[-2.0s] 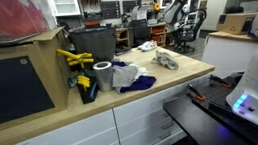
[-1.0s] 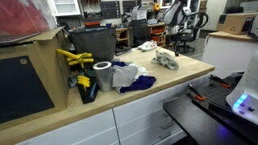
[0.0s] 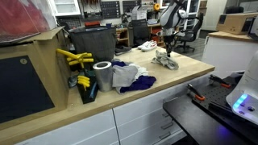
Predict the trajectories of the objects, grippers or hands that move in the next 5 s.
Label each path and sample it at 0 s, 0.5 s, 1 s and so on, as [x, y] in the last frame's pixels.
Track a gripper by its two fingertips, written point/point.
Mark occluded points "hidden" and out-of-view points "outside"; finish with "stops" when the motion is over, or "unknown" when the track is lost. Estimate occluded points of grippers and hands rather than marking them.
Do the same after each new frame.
gripper: [169, 57]/[169, 57] [165, 61]/[165, 61] [163, 61]/[163, 61] [164, 60]/[164, 60] [168, 57]/[168, 57] [168, 48]/[168, 48] [166, 49]/[166, 49] [165, 57]/[165, 57] [165, 57]/[165, 57] [163, 53]/[163, 53] [165, 46]/[165, 46]

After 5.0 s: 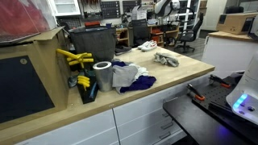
gripper: [165, 46]/[165, 46] [170, 51]/[170, 51] [173, 54]/[173, 54] [172, 59]/[172, 59] [173, 59]/[173, 59] [179, 48]/[179, 48] [187, 38]/[187, 38] [190, 35]/[190, 35] [194, 34]/[194, 34] [198, 32]/[198, 32] [196, 28]/[192, 29]

